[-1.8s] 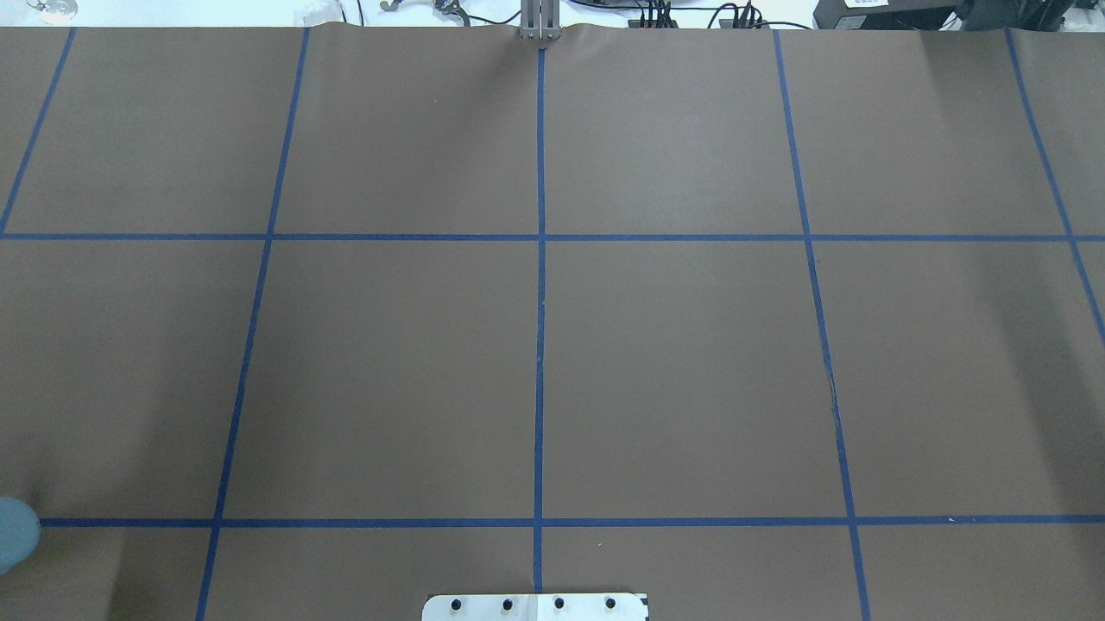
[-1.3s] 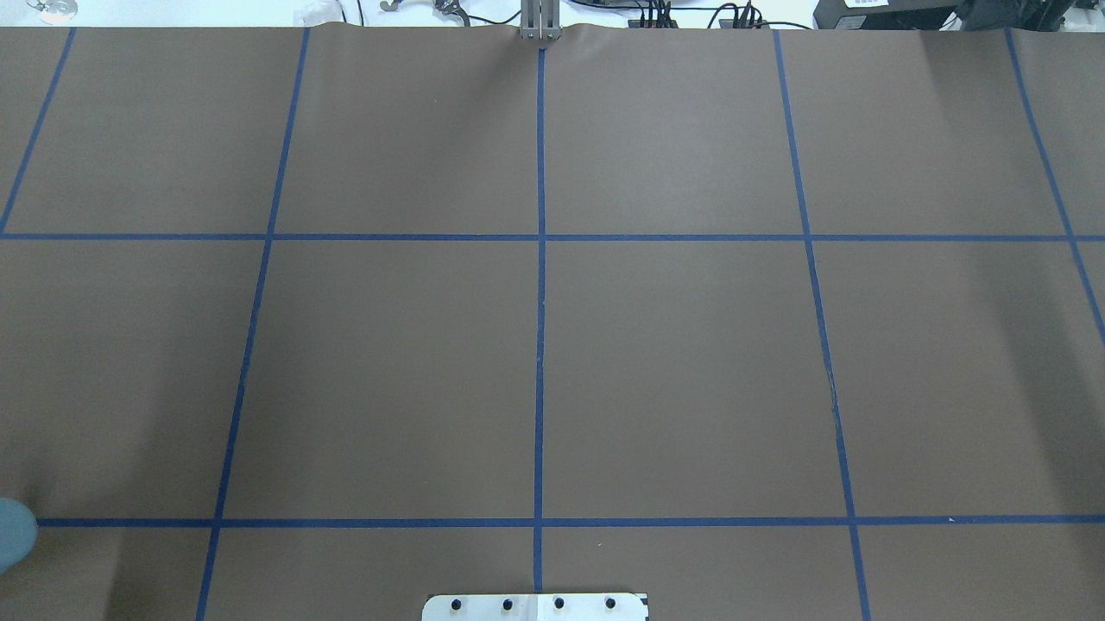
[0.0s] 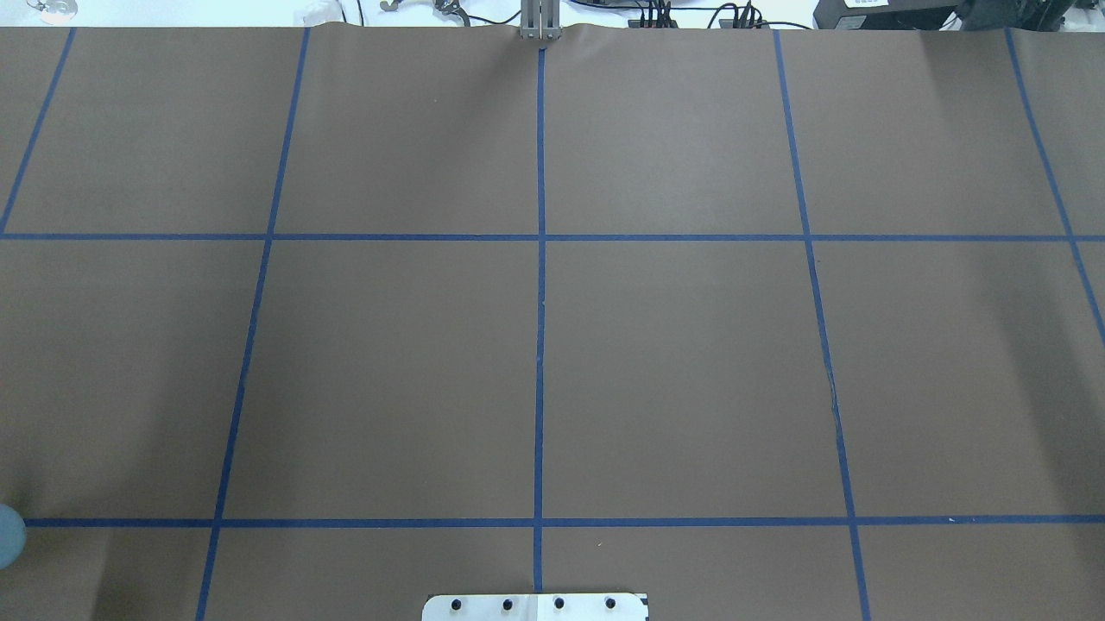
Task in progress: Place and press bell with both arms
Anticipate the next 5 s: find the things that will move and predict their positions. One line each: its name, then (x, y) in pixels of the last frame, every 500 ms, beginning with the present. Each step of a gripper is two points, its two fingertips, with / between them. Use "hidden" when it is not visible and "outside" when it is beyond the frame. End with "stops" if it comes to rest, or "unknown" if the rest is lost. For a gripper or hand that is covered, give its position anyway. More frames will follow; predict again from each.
left gripper: outside outside outside outside outside outside (62, 76)/(104, 66) (199, 109)/(241, 101) (337, 147)/(380, 143) (410, 181)/(453, 179) (462, 215)/(507, 216)

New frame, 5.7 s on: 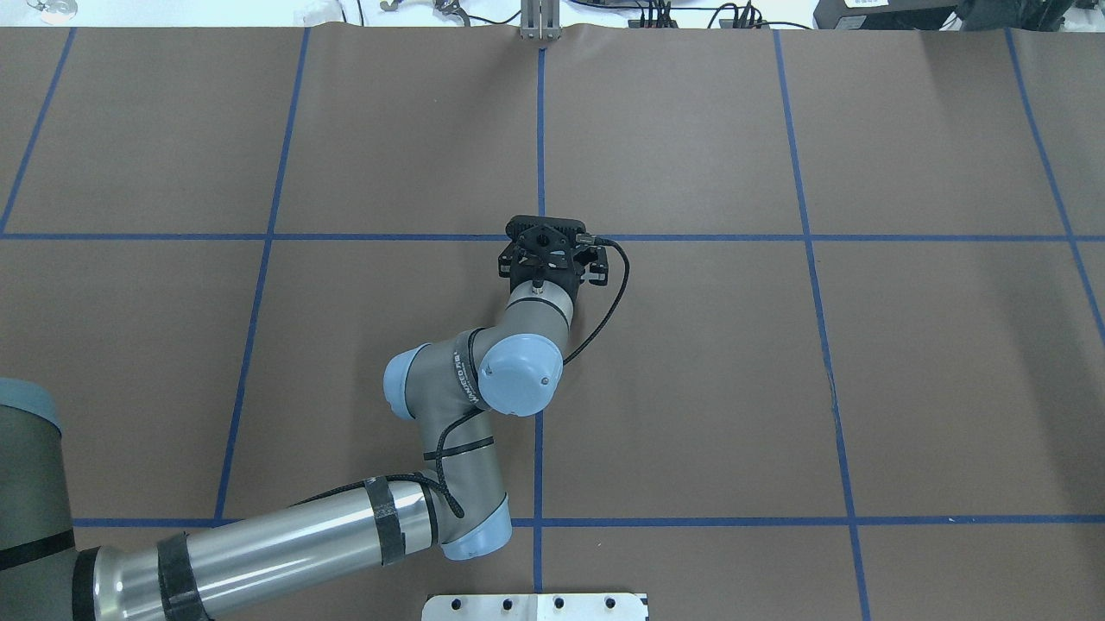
left gripper: (539, 266)/(584, 269) (539, 258)/(595, 264) (539, 251)/(607, 259) (488, 220)/(550, 228) (383, 166)/(422, 169) (279, 112)/(293, 110) (174, 143)/(182, 135) (108, 176)/(117, 166) (53, 194)/(62, 183) (43, 197)/(52, 186) (43, 197)/(52, 186)
right gripper: outside outside outside outside outside (900, 179)/(974, 173) (726, 213)/(770, 216) (652, 242)/(659, 243) (578, 243)/(583, 244) (558, 249)/(565, 250) (558, 252)/(565, 254)

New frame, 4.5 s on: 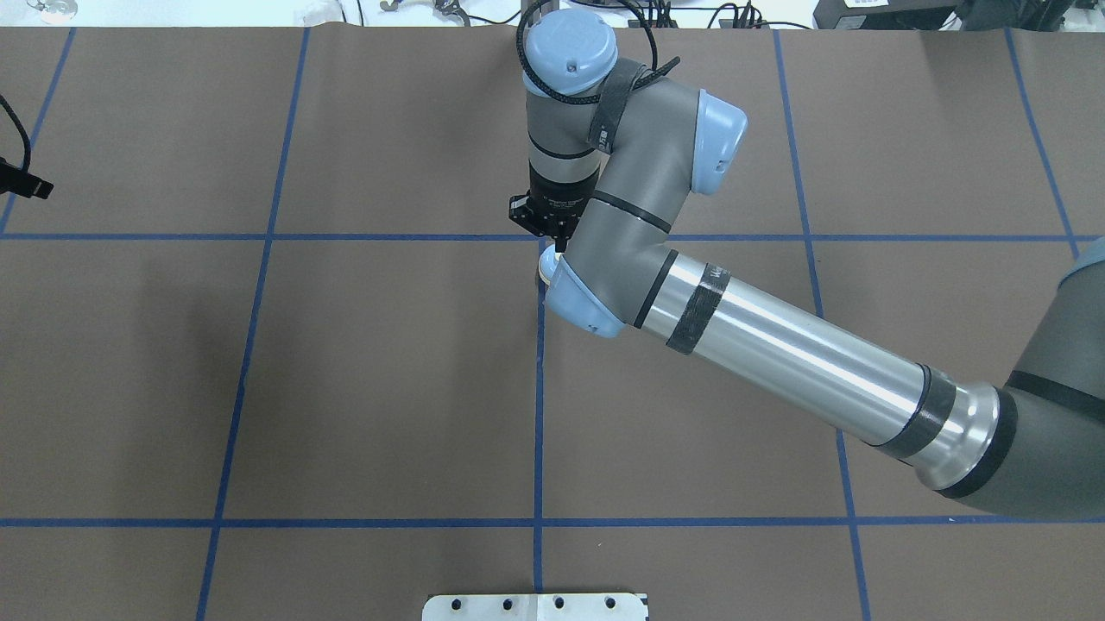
right gripper: (558, 248)/(565, 250) (558, 252)/(565, 254) (558, 255)/(565, 257) (559, 258)/(566, 260) (567, 234)/(583, 236) (679, 221)/(721, 220) (886, 231)/(954, 225) (1071, 240)/(1103, 236) outside outside outside

